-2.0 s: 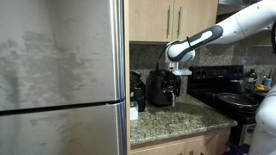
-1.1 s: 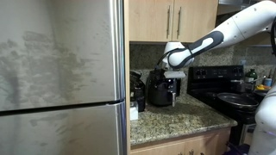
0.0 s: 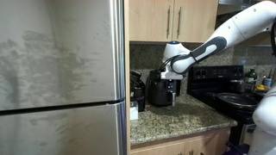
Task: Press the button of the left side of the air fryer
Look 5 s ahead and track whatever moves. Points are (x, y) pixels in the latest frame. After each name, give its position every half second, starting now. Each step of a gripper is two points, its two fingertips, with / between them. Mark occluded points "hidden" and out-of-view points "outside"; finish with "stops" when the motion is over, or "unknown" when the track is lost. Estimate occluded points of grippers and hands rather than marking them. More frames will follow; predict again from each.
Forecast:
gripper: (167, 86)/(156, 86) (170, 87)/(159, 88) (178, 84)/(167, 84) (175, 86)/(164, 86) (174, 85)/(164, 86) (172, 84)/(164, 87) (172, 84)/(163, 86) (171, 80)/(162, 81) (173, 80)/(163, 82) (175, 82)/(165, 84) (175, 82)/(164, 83)

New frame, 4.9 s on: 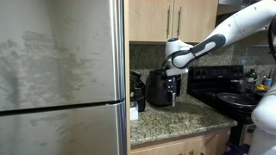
gripper: (175, 82)/(165, 84) (175, 82)/(164, 84) (171, 86)/(161, 88) (171, 84)/(161, 86) (170, 83)/(161, 85) (170, 83)/(161, 85) (170, 82)/(161, 84) (169, 90)/(160, 92) (171, 88)/(161, 90) (173, 86)/(163, 88) (170, 85)/(161, 86)

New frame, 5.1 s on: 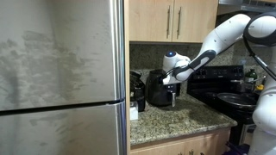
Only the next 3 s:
gripper: (170, 85)/(161, 86) (168, 84)/(159, 85) (168, 84)/(158, 85) (166, 84)/(156, 84) (164, 83)/(154, 84) (172, 79)/(162, 83) (178, 75)/(169, 79)

